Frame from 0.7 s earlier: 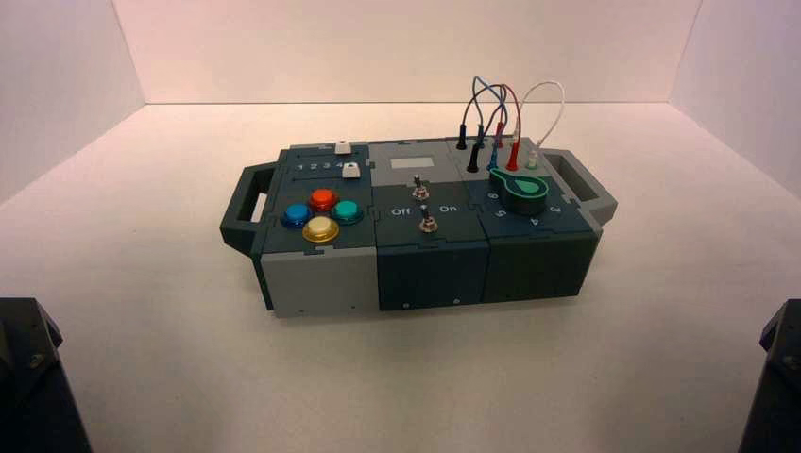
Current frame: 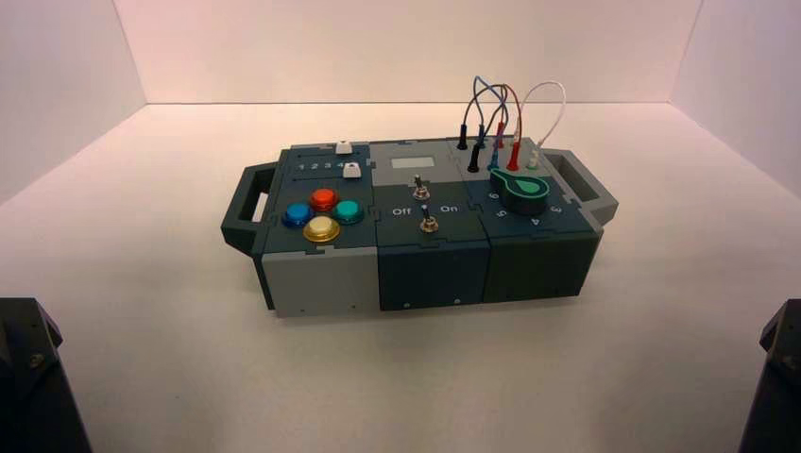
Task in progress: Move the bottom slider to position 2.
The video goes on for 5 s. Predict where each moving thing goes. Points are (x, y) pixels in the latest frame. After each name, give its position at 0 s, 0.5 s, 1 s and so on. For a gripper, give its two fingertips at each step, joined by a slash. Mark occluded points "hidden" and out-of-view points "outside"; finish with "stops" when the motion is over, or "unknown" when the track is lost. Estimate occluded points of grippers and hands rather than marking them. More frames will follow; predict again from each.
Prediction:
white slider knob: (352, 170) (352, 170) (352, 170) (352, 170) (352, 170) (352, 170) (352, 170) (350, 170) (344, 170) (338, 170) (329, 171)
robot's left gripper: outside outside outside (162, 60)/(162, 60) (189, 77)/(190, 77) stops
robot's right gripper: outside outside (572, 34)/(572, 34) (477, 79)/(477, 79) (415, 126)/(415, 126) (390, 149)/(390, 149) (374, 154)/(374, 154) (361, 166)/(362, 166) (355, 171)/(356, 171) (350, 173)/(350, 173) (342, 173)/(343, 173)

